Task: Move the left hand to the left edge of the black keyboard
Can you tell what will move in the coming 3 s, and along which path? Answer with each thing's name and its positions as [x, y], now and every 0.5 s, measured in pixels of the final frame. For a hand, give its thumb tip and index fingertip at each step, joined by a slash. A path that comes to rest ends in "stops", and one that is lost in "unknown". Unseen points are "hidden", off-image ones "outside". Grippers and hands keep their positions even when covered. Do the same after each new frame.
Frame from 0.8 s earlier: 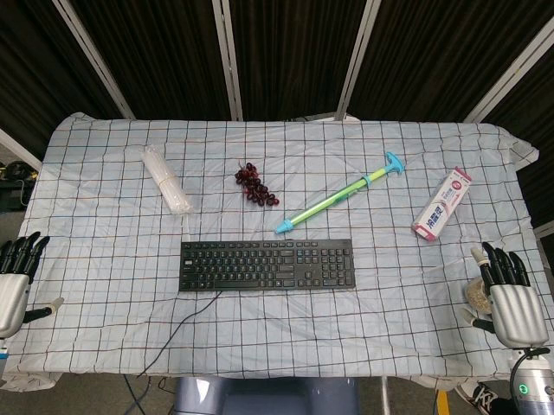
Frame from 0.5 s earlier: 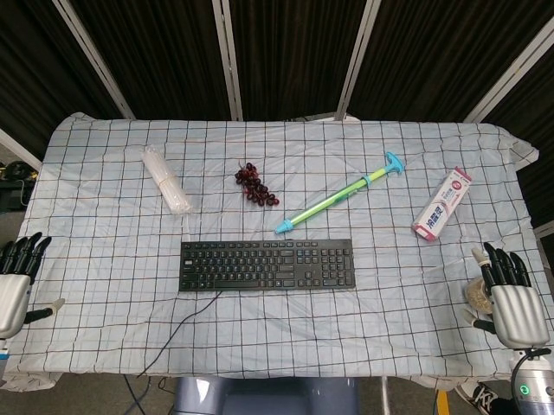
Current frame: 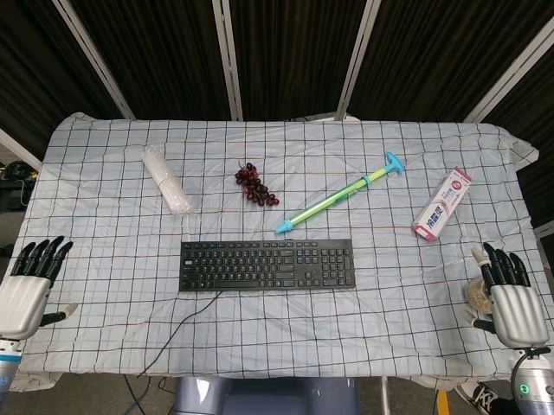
left robot hand: [76, 304]/[72, 242] [137, 308]/[159, 272] [152, 318]/[177, 286] [160, 320]/[184, 290] [159, 314]/[179, 285] [163, 311]/[183, 283] [163, 315]/[181, 288]

